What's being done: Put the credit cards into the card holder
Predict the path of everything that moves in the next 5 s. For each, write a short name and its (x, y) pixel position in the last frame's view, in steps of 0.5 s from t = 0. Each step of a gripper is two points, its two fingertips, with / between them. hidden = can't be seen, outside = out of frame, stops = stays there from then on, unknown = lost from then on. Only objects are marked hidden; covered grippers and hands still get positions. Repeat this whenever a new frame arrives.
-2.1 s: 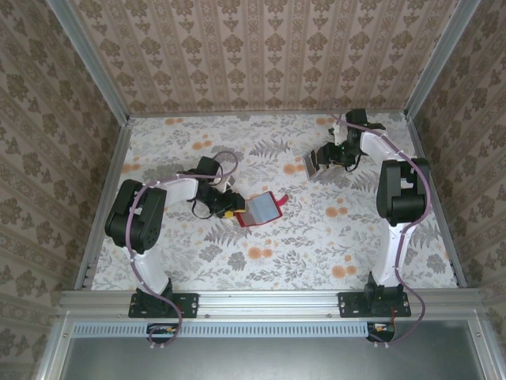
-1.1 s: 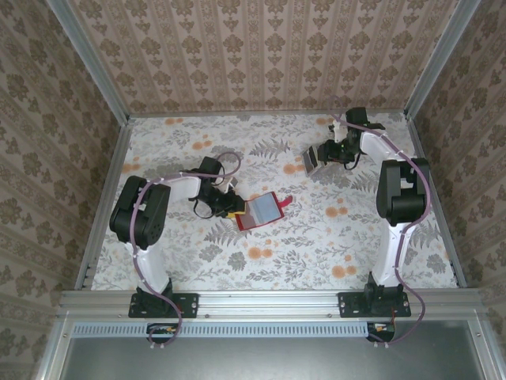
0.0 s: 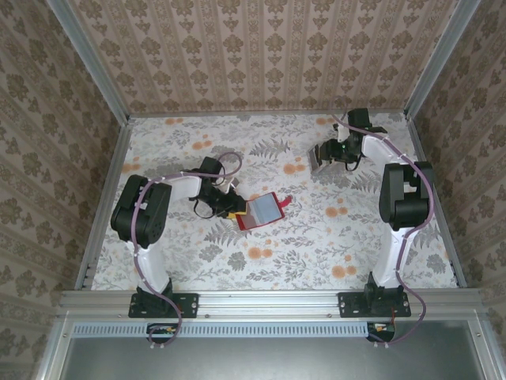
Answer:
orange credit card: (324, 155) hidden hidden (328, 154) (329, 152) (333, 149) (303, 174) (277, 204) (267, 210) (264, 211) (261, 209)
robot's left gripper: (241, 216)/(246, 213) (242, 216)/(247, 213) (242, 216)/(247, 213) (242, 216)/(247, 213) (242, 216)/(247, 213) (242, 216)/(247, 214) (235, 216)/(244, 212) (235, 220)/(238, 219) (231, 220)/(233, 219) (226, 220)/(230, 219) (227, 221)/(229, 220)
robot's right gripper: (322, 155)/(335, 157) (327, 155)/(343, 157) (326, 153)/(339, 156) (324, 153)/(333, 155) (327, 152)/(330, 152) (333, 149)/(334, 149) (318, 160)/(319, 160) (279, 203)/(279, 203) (271, 204)/(271, 205) (267, 205)/(267, 205) (267, 207)/(267, 207)

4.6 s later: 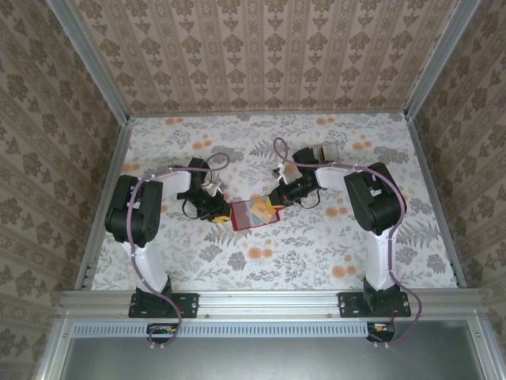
red card holder: (255, 213) (254, 212) (254, 212) (254, 211) (256, 214) (262, 216) (267, 217) stops
orange credit card: (263, 211) (260, 208) (257, 206) (250, 207) (250, 211) (259, 212) (265, 212) (269, 213) stops
robot's left gripper: (226, 220)/(229, 219) (227, 221)/(229, 220) (228, 221)/(230, 220) (228, 221)/(230, 221) (228, 222)/(230, 221) (229, 221)/(230, 220) (229, 224)/(231, 223) (246, 216)/(249, 215) (251, 221)/(252, 221) stops
robot's right gripper: (267, 205)/(267, 205) (267, 207)/(267, 207) (262, 202)/(262, 203) (253, 206)/(253, 206) (255, 211)/(255, 212) (264, 210)/(265, 210) (273, 212)/(273, 212) (275, 211)/(275, 212) (276, 214)/(276, 214) stops

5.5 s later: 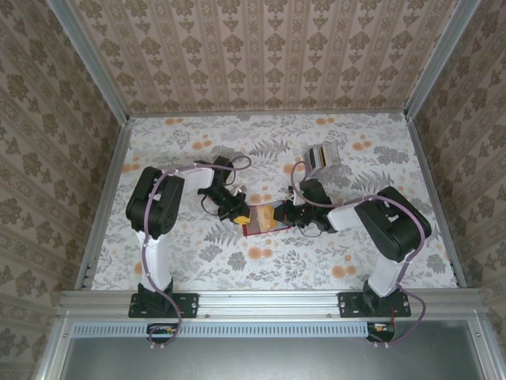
orange credit card: (266, 217) (265, 216) (266, 215) (265, 214) (261, 215) (260, 215) (257, 216) stops
robot's left gripper: (248, 223)/(249, 222) (247, 223)/(248, 223) (247, 222)/(247, 222) (247, 220)/(248, 219) (244, 220)/(247, 218) (233, 223)/(236, 222) stops
robot's right gripper: (271, 217)/(272, 218) (262, 218)/(263, 218) (264, 215)/(269, 218) (270, 215)/(270, 215) (266, 216)/(266, 216) (265, 217)/(265, 217) (262, 217)/(262, 218) (258, 218)/(261, 220) (260, 222)/(263, 224) (253, 219)/(262, 221) (254, 215)/(263, 217)

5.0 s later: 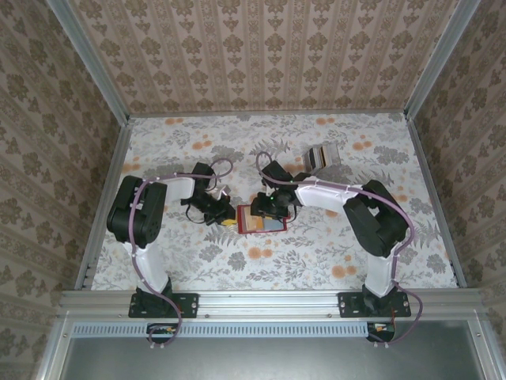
robot's right gripper: (254, 215)/(263, 217) (248, 218)/(258, 219) (251, 216)/(263, 218) (245, 218)/(257, 219) (253, 215)/(267, 216) (263, 219)/(278, 221) (264, 220)/(280, 222) (258, 218)/(270, 220) (263, 214)/(275, 216) (268, 222)/(282, 224) (267, 223)/(278, 225)

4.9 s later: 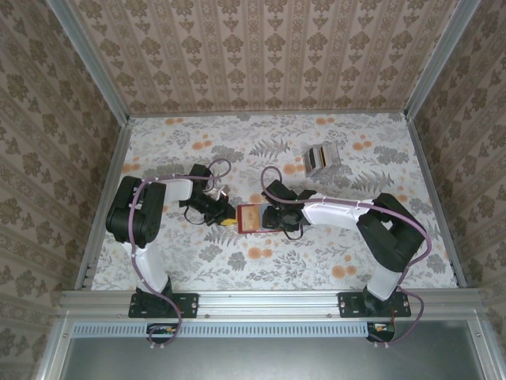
robot's left gripper: (236, 222)/(237, 222) (236, 222)/(237, 222) (236, 222)/(237, 222) (236, 222)/(237, 222) (236, 222)/(237, 222) (236, 222)/(237, 222) (237, 222)/(238, 221) (236, 220)/(238, 219) (235, 214)/(238, 212) (246, 198)/(250, 195) (253, 201)/(255, 200)
robot's right gripper: (268, 223)/(280, 225) (265, 221)/(272, 222) (268, 220)/(275, 220) (272, 221)/(277, 221) (265, 221)/(271, 221) (257, 220)/(267, 220) (249, 215)/(261, 216) (252, 214)/(255, 214) stops

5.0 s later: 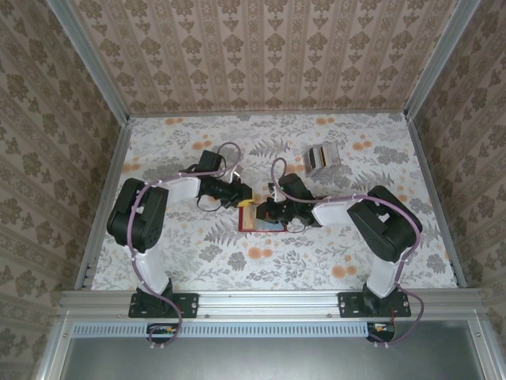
orange credit card: (251, 217) (251, 218) (251, 218) (251, 218) (251, 218) (251, 218) (252, 218) (252, 218) (252, 218) (255, 217) (262, 215)
robot's left gripper: (253, 201)/(255, 200) (250, 206)/(254, 203) (250, 211)/(251, 209) (250, 209)/(251, 208) (250, 209)/(251, 208) (250, 210)/(251, 209) (249, 211)/(250, 211) (249, 212)/(250, 212) (243, 208)/(246, 205) (234, 202)/(239, 199) (231, 202)/(239, 199)
robot's right gripper: (255, 215)/(255, 215) (256, 216)/(257, 216) (254, 215)/(258, 217) (249, 213)/(255, 215) (251, 217)/(253, 218) (251, 217)/(255, 218) (251, 217)/(256, 219) (254, 219)/(254, 219) (258, 216)/(258, 216) (284, 214)/(288, 215) (310, 179)/(319, 184)

